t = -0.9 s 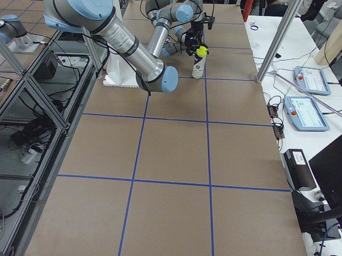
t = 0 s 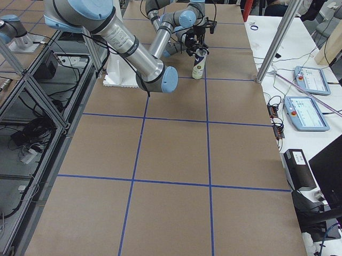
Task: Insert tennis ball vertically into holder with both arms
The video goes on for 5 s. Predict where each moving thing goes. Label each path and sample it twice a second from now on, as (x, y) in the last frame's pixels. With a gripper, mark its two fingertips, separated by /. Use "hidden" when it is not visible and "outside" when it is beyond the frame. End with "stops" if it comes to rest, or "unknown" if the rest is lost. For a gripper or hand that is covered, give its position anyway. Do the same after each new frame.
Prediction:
robot's left gripper: (208, 54)/(198, 59) (208, 54)/(198, 59) (209, 51)/(198, 55) (214, 44)/(203, 48) (224, 32)/(214, 38) (228, 18)/(219, 24) (227, 3)/(220, 8) outside/(217, 2) outside/(213, 2) outside outside
robot's right gripper: (201, 50)/(201, 50) (202, 47)/(202, 47) (206, 37)/(203, 44) (216, 37)/(213, 47) (230, 62)/(230, 73) (232, 106)/(237, 120) (216, 144)/(223, 162) (199, 167)/(205, 187) (198, 170)/(203, 191) stops

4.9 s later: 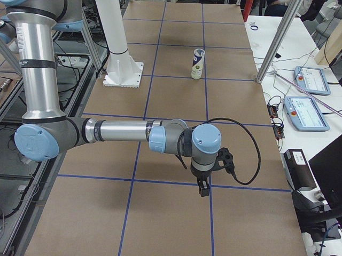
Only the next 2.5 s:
robot's right gripper: (197, 171)/(202, 192) (198, 171)/(201, 192) (198, 164)/(200, 184) (194, 166)/(195, 185) (192, 168)/(193, 188) (191, 169)/(192, 188)

